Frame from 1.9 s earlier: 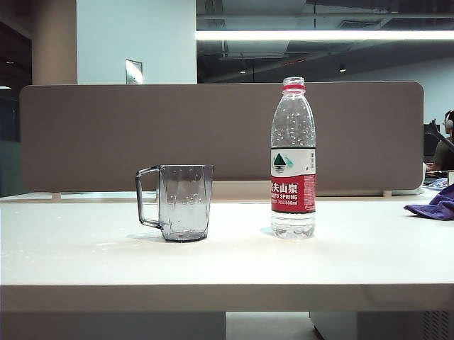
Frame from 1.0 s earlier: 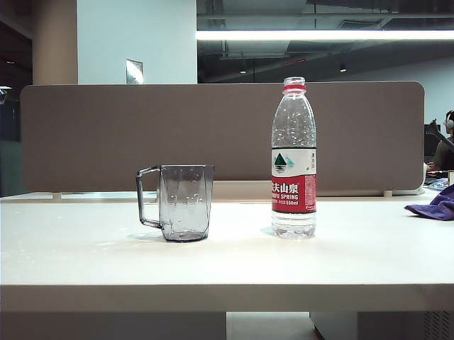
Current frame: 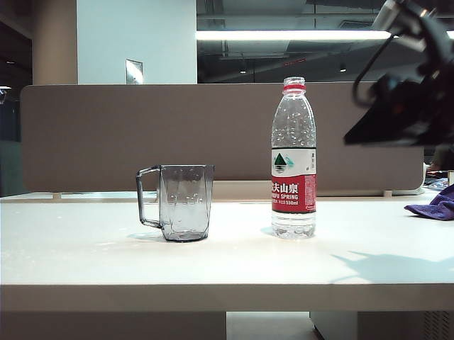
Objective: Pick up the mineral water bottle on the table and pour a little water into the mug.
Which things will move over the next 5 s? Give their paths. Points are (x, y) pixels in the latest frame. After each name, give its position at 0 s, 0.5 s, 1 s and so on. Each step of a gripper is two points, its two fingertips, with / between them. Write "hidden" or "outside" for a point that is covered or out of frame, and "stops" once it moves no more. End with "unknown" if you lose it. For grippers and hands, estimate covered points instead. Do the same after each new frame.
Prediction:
clear water bottle with red label: (294, 161) (294, 161) (294, 161) (294, 161) (294, 161) (294, 161) (294, 160) (293, 159) (286, 149) (287, 140) (289, 141)
robot's right gripper: (355, 129)/(370, 131) (309, 173)/(357, 180) (307, 166)/(355, 175) (294, 172)/(340, 179) (274, 176)/(316, 184) (268, 174)/(310, 182) (270, 173)/(303, 180) (272, 174)/(301, 178) (269, 175)/(294, 176) (269, 153)/(290, 145) (289, 163)/(301, 142)

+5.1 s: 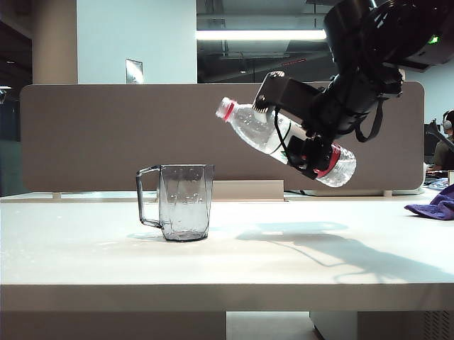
clear water bottle with red label: (288, 142) (275, 132) (269, 120) (267, 119) (266, 123) (259, 119) (264, 137) (263, 153) (257, 160) (259, 160) (261, 161)
robot's right gripper: (290, 164)/(299, 141) (282, 154)/(284, 127) (278, 130)/(274, 103) (277, 133)/(271, 106) (277, 142)/(273, 116) (258, 142)/(271, 124) (249, 154)/(273, 152) (243, 170)/(268, 175) (232, 173)/(266, 179) (231, 178)/(273, 185) (256, 149)/(301, 160)

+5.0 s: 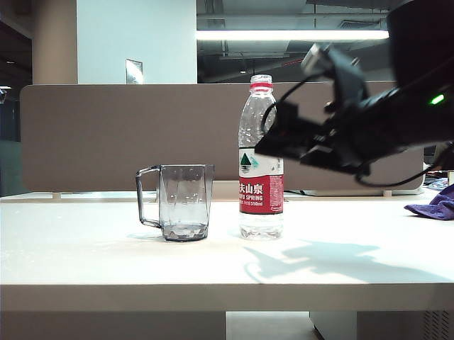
robot's right gripper: (255, 150)/(300, 161) (337, 139)/(339, 140) (382, 168)/(384, 169) outside outside outside stops

